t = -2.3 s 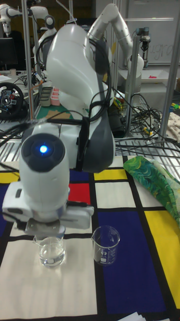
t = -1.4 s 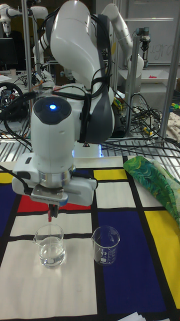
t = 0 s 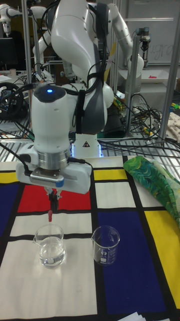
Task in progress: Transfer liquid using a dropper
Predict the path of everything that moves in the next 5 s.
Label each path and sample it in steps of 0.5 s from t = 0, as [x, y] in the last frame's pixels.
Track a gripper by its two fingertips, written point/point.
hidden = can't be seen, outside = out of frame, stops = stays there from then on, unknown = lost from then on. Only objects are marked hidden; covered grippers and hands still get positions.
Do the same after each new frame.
robot gripper: [53, 212]/[56, 213] [52, 210]/[56, 211] [52, 208]/[56, 208] [51, 207]/[55, 207] [50, 206]/[54, 206] [49, 205]/[53, 206] [49, 205]/[53, 206] [49, 206]/[53, 206] [48, 205]/[55, 206] [46, 205]/[57, 207] [42, 205]/[61, 208]

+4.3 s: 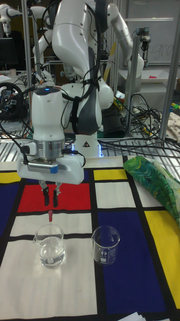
robot gripper: [47, 205]/[55, 206] [43, 205]/[60, 207] [40, 205]/[64, 208] [39, 208]/[66, 212] [40, 212]/[67, 216] [40, 213]/[67, 217] [40, 215]/[67, 218] [40, 216]/[67, 219] [41, 216]/[66, 218] [47, 216]/[60, 218] [51, 217]/[56, 217]

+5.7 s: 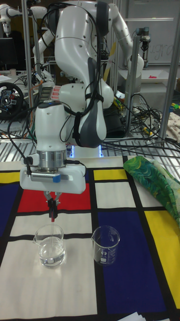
robot gripper: [51, 217]/[56, 217] [51, 216]/[55, 217] [51, 216]/[55, 217] [51, 215]/[55, 216] [51, 215]/[55, 216] [51, 215]/[55, 216] [51, 216]/[55, 217] [50, 217]/[55, 218] [48, 217]/[57, 219] [43, 215]/[62, 220] [40, 215]/[65, 221]

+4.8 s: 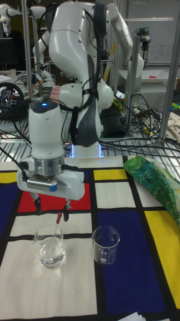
robot gripper: [39, 214]/[66, 221] [42, 216]/[65, 222] [44, 218]/[64, 222] [46, 219]/[62, 223] [48, 221]/[61, 224] [51, 223]/[60, 225] [53, 224]/[59, 226] [55, 225]/[59, 226] [57, 222]/[60, 223] stops

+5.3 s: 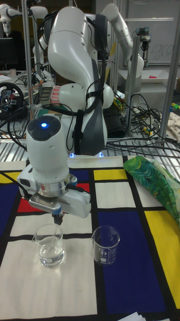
robot gripper: [56, 223]/[60, 225] [52, 222]/[64, 226] [49, 221]/[67, 228] [47, 221]/[70, 230] [46, 221]/[73, 231] [48, 222]/[71, 230] [50, 223]/[69, 230] [53, 223]/[67, 229] [55, 224]/[65, 228] [57, 225]/[63, 228] [56, 219]/[60, 221]

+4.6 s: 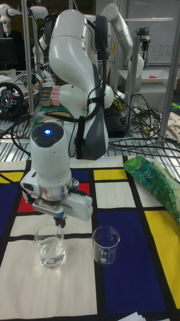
glass dropper with red bulb: [57, 234] [53, 228] [50, 222] [51, 217] [55, 211] [62, 203] [70, 194] [78, 191] [86, 190] [95, 195] [99, 196]
robot gripper: [58, 225]/[63, 227] [55, 218]/[60, 219] [52, 210]/[57, 211] [54, 204]/[59, 206] [58, 198]/[63, 200] [66, 189]/[71, 191] [73, 181]/[78, 183] [81, 177]/[86, 179] [89, 177]/[94, 179] [99, 181]/[103, 183] [102, 182]/[107, 185]

